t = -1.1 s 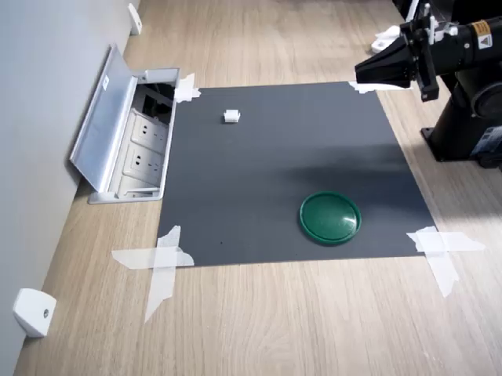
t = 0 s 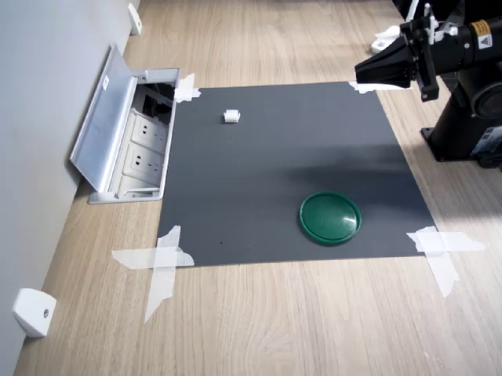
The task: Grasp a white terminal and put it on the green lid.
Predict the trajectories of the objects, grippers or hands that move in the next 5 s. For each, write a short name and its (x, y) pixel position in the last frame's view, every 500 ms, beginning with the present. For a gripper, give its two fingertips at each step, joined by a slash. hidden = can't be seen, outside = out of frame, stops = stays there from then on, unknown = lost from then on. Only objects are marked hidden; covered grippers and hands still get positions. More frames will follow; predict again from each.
white terminal: (231, 116) (231, 116) (231, 116) (231, 116) (231, 116) (231, 116) (231, 116) (231, 116) (230, 114) (275, 137) (324, 184)
black robot gripper: (356, 70)/(358, 79) (348, 63)/(351, 72) (335, 51)/(340, 60) (332, 76)/(339, 82) (308, 83)/(319, 96) (255, 75)/(268, 94) (231, 98)/(242, 116) (231, 110)/(239, 124) (231, 110)/(236, 120) (272, 134)/(285, 144) (315, 182)/(336, 191)

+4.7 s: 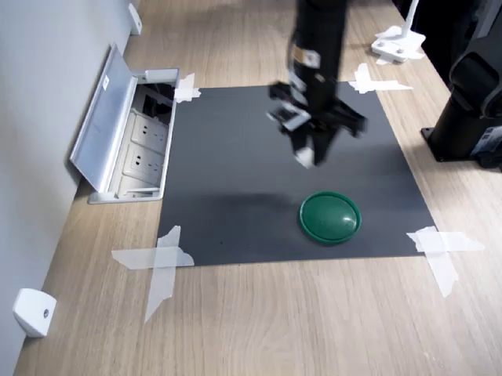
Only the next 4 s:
white terminal: (306, 157) (336, 203) stops
black robot gripper: (299, 154)/(318, 164) (326, 201)/(348, 210) (319, 198)/(351, 212) (313, 197)/(354, 215) (328, 184)/(341, 192) (340, 77)/(347, 87) (357, 60)/(361, 70) (359, 70)/(363, 80) (361, 78)/(364, 88)

